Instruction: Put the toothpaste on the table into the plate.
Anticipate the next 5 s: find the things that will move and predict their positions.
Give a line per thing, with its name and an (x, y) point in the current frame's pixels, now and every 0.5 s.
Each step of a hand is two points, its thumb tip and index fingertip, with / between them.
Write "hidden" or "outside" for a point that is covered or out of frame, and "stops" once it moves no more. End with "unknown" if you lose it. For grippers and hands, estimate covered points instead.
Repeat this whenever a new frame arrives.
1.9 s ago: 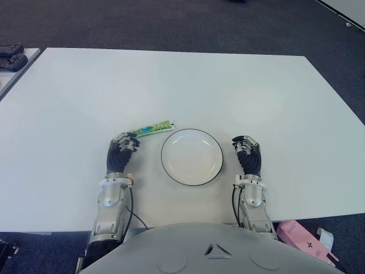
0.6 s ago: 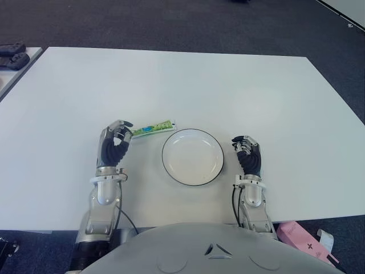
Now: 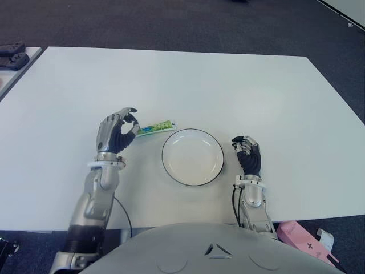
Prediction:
green toothpaste tube: (149, 130) (149, 130) (149, 130) (149, 130) (150, 135) (150, 138) (150, 139) (148, 135) (144, 132) (140, 129) (136, 127)
left robot hand: (136, 122)/(137, 111) (146, 122)/(141, 104) (152, 130)/(149, 112) (159, 138)/(157, 120) (158, 145)/(159, 127) (158, 147)/(160, 129) (159, 146)/(162, 128) (158, 141)/(162, 126) (154, 135)/(158, 123) (151, 130)/(154, 120) (147, 125)/(150, 118)

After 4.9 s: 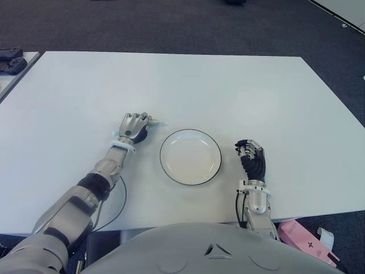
green toothpaste tube: (137, 127) (134, 126) (131, 127) (141, 116) (156, 122) (172, 132) (186, 145) (186, 151) (185, 152) (180, 155) (178, 158)
left robot hand: (148, 126)/(151, 118) (145, 124)/(148, 117) (141, 123)/(143, 116) (150, 114)/(154, 104) (166, 122)/(172, 112) (183, 135)/(190, 126) (197, 149)/(206, 142) (196, 155)/(207, 148) (195, 159)/(210, 148) (195, 168)/(213, 142) (195, 172)/(211, 140)

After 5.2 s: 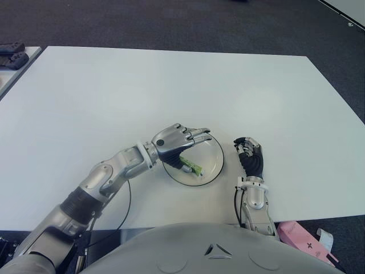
left robot hand: (195, 171)/(211, 139) (197, 164)/(210, 128) (185, 152)/(185, 118) (163, 135)/(145, 109) (144, 122)/(114, 105) (138, 131)/(121, 124) (128, 131)/(123, 129) (135, 135)/(135, 131) (142, 139)/(146, 134) (147, 141)/(154, 136) (148, 141)/(155, 137)

